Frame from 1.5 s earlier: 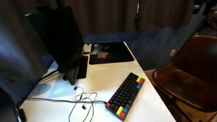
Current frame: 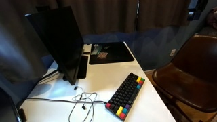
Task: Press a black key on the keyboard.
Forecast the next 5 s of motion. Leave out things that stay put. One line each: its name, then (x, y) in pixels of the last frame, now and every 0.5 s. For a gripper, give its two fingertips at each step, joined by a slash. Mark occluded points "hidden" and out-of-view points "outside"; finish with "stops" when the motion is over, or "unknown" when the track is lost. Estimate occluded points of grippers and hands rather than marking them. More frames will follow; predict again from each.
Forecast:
gripper: (197, 19)/(190, 20) (179, 33)/(179, 39) (175, 35)/(177, 40) (160, 48)/(160, 54) (140, 67)/(138, 73) (130, 76)/(129, 78) (126, 76)/(126, 76) (126, 78)/(126, 78) (127, 79)/(127, 79) (127, 81)/(127, 81) (126, 80)/(126, 80)

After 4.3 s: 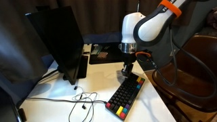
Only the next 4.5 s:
gripper: (127, 80)/(127, 81) (126, 81)/(126, 81) (125, 79)/(125, 79) (125, 79)/(125, 79) (125, 80)/(125, 80) (125, 79)/(125, 79) (124, 76)/(123, 77) (128, 70)/(125, 74) (134, 57)/(130, 62) (144, 47)/(140, 52)

